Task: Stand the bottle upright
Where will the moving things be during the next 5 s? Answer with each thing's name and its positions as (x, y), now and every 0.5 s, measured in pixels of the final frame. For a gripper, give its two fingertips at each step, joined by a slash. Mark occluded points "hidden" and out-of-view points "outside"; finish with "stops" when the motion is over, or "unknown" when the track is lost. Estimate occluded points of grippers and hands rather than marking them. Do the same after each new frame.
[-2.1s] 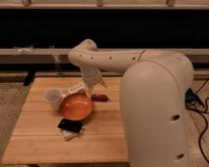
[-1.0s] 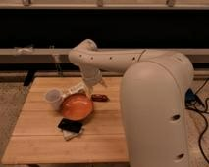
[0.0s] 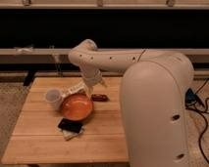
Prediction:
robot's right gripper: (89, 98)/(105, 87) (89, 95)/(103, 84) (85, 91)/(94, 78) (82, 92)/(88, 79) (79, 90)/(84, 76) (78, 89)/(84, 75) (80, 90)/(84, 77) (79, 93)/(83, 79) (77, 94)/(80, 79) (76, 91)/(79, 77) (74, 91)/(76, 76)

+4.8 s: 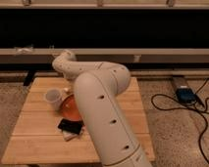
robot's right gripper: (74, 91)/(77, 76) (73, 91)/(74, 77) (73, 93)/(72, 79) (74, 93)/(72, 79) (75, 88)/(73, 83) (75, 83)/(75, 82) (77, 78)/(78, 77) (81, 81)/(81, 79) (85, 88)/(87, 79) (87, 92)/(90, 77) (90, 92)/(92, 78)

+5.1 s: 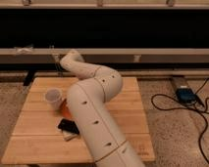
robot's right gripper: (90, 92)/(93, 78) (91, 93)/(93, 78) (88, 94)/(89, 79) (84, 94)/(85, 79) (83, 92)/(83, 80) (84, 87)/(84, 83) (83, 82)/(83, 81) (81, 78)/(81, 77) (79, 74)/(80, 73) (79, 72)/(80, 71) (82, 70)/(82, 69)

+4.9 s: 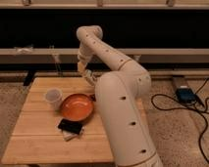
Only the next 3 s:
robot's right gripper: (81, 70)/(82, 69) (85, 70)/(85, 69) (87, 68)/(87, 68) (86, 65)/(86, 64) (85, 64)/(86, 63) (87, 65)/(88, 64) (90, 66)/(90, 66)

